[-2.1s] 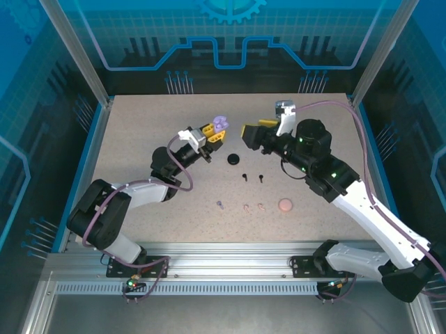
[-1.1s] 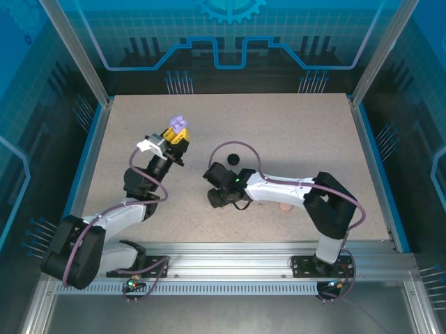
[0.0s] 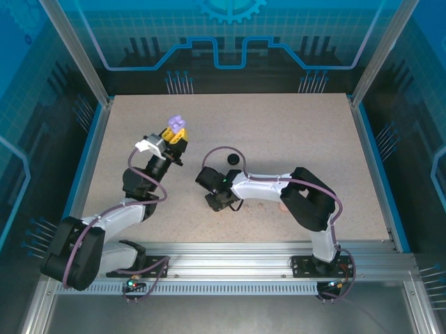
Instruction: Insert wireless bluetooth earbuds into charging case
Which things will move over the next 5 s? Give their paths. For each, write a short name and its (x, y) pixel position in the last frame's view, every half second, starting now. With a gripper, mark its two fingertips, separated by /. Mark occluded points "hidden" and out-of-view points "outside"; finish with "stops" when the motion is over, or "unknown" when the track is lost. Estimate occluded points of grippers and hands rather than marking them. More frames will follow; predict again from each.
purple charging case: (177, 125) (177, 125) (179, 126) (191, 129) (207, 133) (211, 133) stops
robot's left gripper: (178, 125)/(182, 127) (178, 125)/(183, 128) (180, 126)/(184, 129) (192, 128)/(196, 131) (210, 134)/(214, 138) stops
robot's right gripper: (217, 202)/(223, 199) (218, 202)/(222, 200) (217, 196)/(220, 194) (227, 146)/(231, 145) (229, 115)/(232, 114) (218, 115)/(222, 115) (219, 122)/(222, 122) (219, 123)/(222, 123) (216, 124)/(219, 124) (211, 121)/(228, 121) (218, 93)/(232, 95)

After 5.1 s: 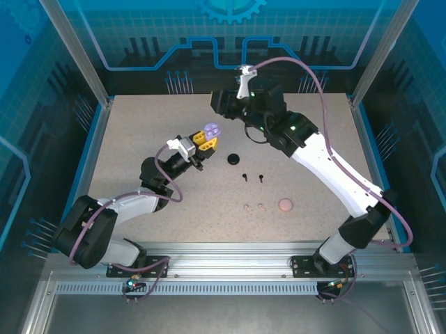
purple charging case: (212, 131) (213, 134) (207, 137) (190, 156) (186, 163) stops
robot's left gripper: (212, 132)/(216, 136) (213, 133)/(217, 137) (206, 136)/(210, 139) (187, 159)/(191, 158) (187, 167)/(190, 165) (185, 171)/(187, 169) (181, 170)/(188, 163) (162, 157)/(173, 150) (157, 145)/(171, 137) (154, 143)/(167, 134) (149, 148)/(161, 137)
robot's right gripper: (216, 93)/(226, 94) (212, 116)/(212, 116) (251, 136)/(261, 137) (262, 174)/(279, 176) (272, 178)/(291, 181) (282, 186)/(304, 191) (283, 190)/(306, 196) (283, 195)/(305, 200) (278, 202)/(299, 204) (274, 201)/(294, 203) (272, 201)/(292, 204)

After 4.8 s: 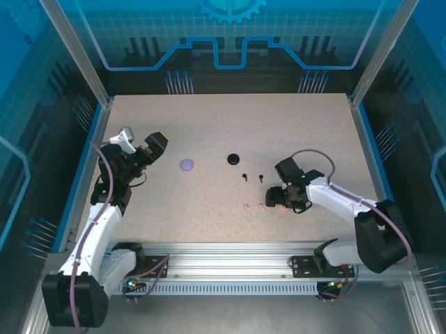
pink charging case: (283, 205) (283, 205) (283, 205) (281, 207) (279, 207) (279, 206) (279, 206) hidden hidden (230, 141) (219, 140)
robot's left gripper: (152, 146)/(165, 135) (149, 148)/(161, 136) (147, 148)/(160, 135) (146, 147)/(159, 135) (147, 147)/(161, 135) (148, 147)/(163, 136) (150, 145)/(163, 135) (155, 146)/(167, 136) (177, 148)/(191, 144) (189, 140)/(201, 139) (200, 142)/(209, 143)
robot's right gripper: (273, 201)/(293, 204) (274, 197)/(295, 200) (271, 198)/(292, 200) (269, 204)/(289, 205) (272, 202)/(292, 203) (274, 205)/(290, 205) (274, 205)/(287, 205) (273, 202)/(284, 202) (256, 160)/(267, 163) (234, 135)/(242, 141) (220, 131)/(228, 138)

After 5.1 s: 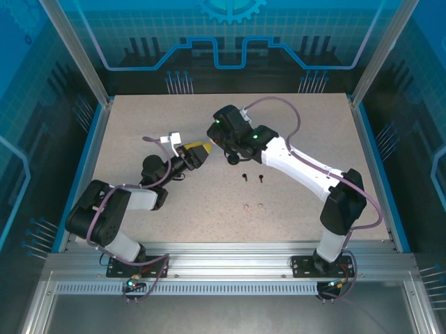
pink charging case: (215, 140) hidden hidden hidden hidden (212, 143) (218, 145) (224, 149) stops
robot's left gripper: (201, 142)/(210, 143) (202, 141)/(209, 143) (203, 141)/(208, 142) (207, 140)/(211, 141) (209, 141)/(211, 141) (211, 139)/(212, 140) (216, 142)/(217, 143) (222, 149)/(223, 150) stops
robot's right gripper: (216, 130)/(223, 138) (209, 131)/(217, 139) (208, 132)/(216, 139) (208, 132)/(216, 139) (210, 133)/(218, 141) (217, 122)/(231, 136) (250, 143)/(267, 147) (239, 151)/(254, 146) (228, 148)/(241, 143) (234, 141)/(246, 139) (235, 147)/(244, 144)

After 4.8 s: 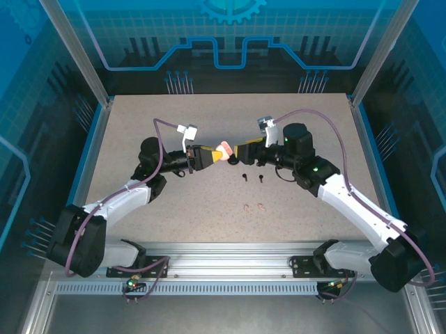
pink charging case: (224, 151) (224, 150) (224, 150) (226, 143) (231, 122) (231, 118) (229, 118) (228, 117) (225, 120) (224, 120) (216, 124)
robot's left gripper: (221, 151)/(222, 152) (221, 150)/(222, 151) (221, 150)/(222, 151) (223, 150)/(223, 151) (213, 123)/(216, 128) (216, 107)/(222, 113) (219, 118)/(224, 123) (223, 122)/(226, 127) (224, 124)/(226, 127) (225, 126)/(225, 127) (220, 129)/(221, 130)
robot's right gripper: (237, 145)/(248, 143) (233, 149)/(241, 147) (232, 149)/(238, 147) (232, 147)/(232, 147) (240, 121)/(240, 121) (240, 114)/(240, 114) (237, 115)/(237, 115) (235, 115)/(235, 115) (232, 117)/(232, 117) (231, 117)/(231, 117) (236, 125)/(247, 121)

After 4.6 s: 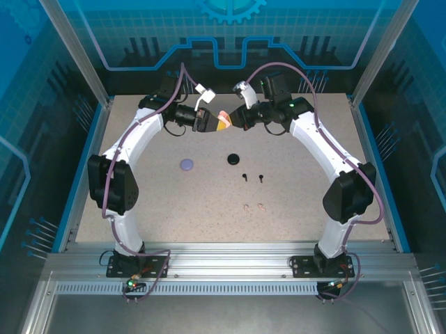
pink charging case: (224, 120) (214, 126) (205, 132) (197, 137) (196, 141) (196, 141) (197, 141) (198, 143) (199, 145) (200, 147) (207, 143)
robot's left gripper: (225, 126)/(226, 127) (216, 128)/(217, 129) (208, 133)/(210, 135) (200, 140)/(202, 143) (198, 144)/(201, 146) (198, 144)/(201, 146) (199, 144)/(201, 146) (199, 145)/(202, 147) (201, 148)/(204, 150) (202, 149)/(205, 152) (207, 144)/(210, 147)
robot's right gripper: (230, 117)/(232, 117) (240, 131)/(251, 126) (242, 177)/(255, 173) (243, 199)/(255, 195) (244, 206)/(253, 203) (244, 206)/(250, 203) (244, 205)/(248, 204) (243, 201)/(245, 200) (242, 197)/(244, 197) (240, 193)/(242, 193) (241, 149)/(243, 149)

